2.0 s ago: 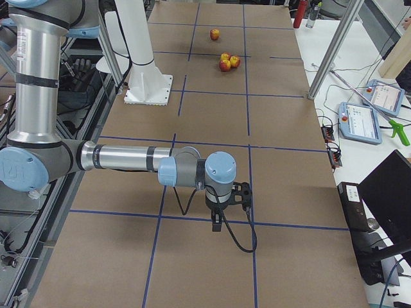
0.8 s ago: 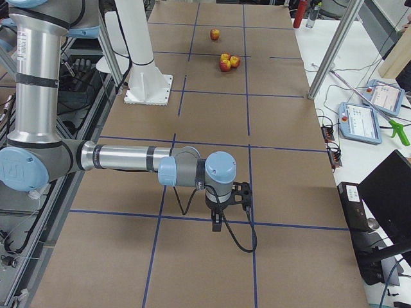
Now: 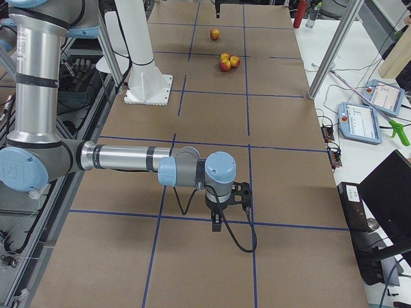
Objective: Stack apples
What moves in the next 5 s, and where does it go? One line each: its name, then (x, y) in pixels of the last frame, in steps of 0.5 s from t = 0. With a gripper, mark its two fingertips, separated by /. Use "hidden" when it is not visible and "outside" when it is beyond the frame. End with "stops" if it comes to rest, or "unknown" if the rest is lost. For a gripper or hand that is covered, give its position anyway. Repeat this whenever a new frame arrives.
red-yellow apple: (215, 35) (215, 35) (215, 35) (215, 35) (215, 35) (215, 35) (215, 35) (217, 35) (222, 38) (226, 42) (228, 45)
robot's left gripper: (219, 17)/(219, 22) (215, 26)/(216, 31) (218, 29)/(219, 35) (219, 31)/(219, 36) (217, 32)/(218, 38) (214, 35)/(215, 41) (213, 38)/(213, 42) (214, 39)/(215, 43) (221, 43)/(225, 48) (224, 45)/(229, 49) (225, 50)/(230, 56)

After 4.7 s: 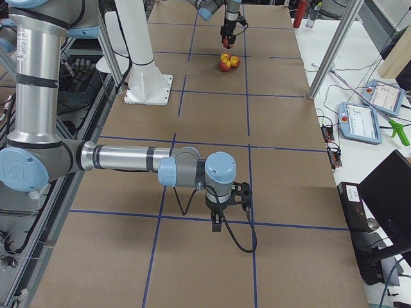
red-yellow apple: (228, 43) (229, 47) (229, 50) (228, 52) stops
robot's left gripper: (224, 46)/(229, 51) (225, 52)/(230, 57) (226, 54)/(231, 59) (225, 56)/(230, 61) (223, 57)/(228, 63) (223, 57)/(228, 62) (223, 57)/(228, 63) (223, 54)/(230, 61) (225, 40)/(231, 46) (230, 24)/(235, 29) (231, 8)/(232, 14)

